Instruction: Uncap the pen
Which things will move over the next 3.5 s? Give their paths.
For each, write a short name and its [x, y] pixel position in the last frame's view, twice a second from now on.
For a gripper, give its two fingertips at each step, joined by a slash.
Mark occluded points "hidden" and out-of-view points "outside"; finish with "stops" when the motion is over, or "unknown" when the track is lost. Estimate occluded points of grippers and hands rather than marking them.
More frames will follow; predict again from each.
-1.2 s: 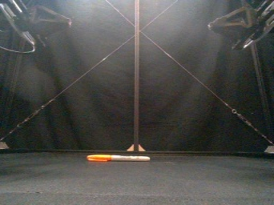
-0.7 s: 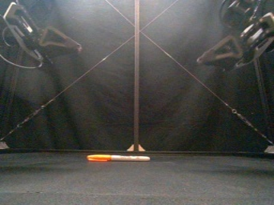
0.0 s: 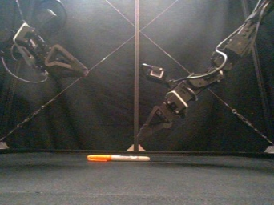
marker pen with orange cap: [118, 158] [121, 158] [122, 152] [124, 141] [126, 131] [126, 126] stops
robot's left gripper: [79, 72]/[75, 65] [80, 75]/[75, 67] [94, 94]/[90, 86] [99, 113]/[96, 109] [99, 122]/[96, 119] [100, 120]/[98, 116] [101, 118]/[98, 113] [100, 121]/[98, 119]
robot's right gripper: [135, 132]/[135, 132] [133, 145]/[133, 144] [139, 115]/[138, 116] [142, 113]/[141, 114] [142, 110]/[141, 111] stops

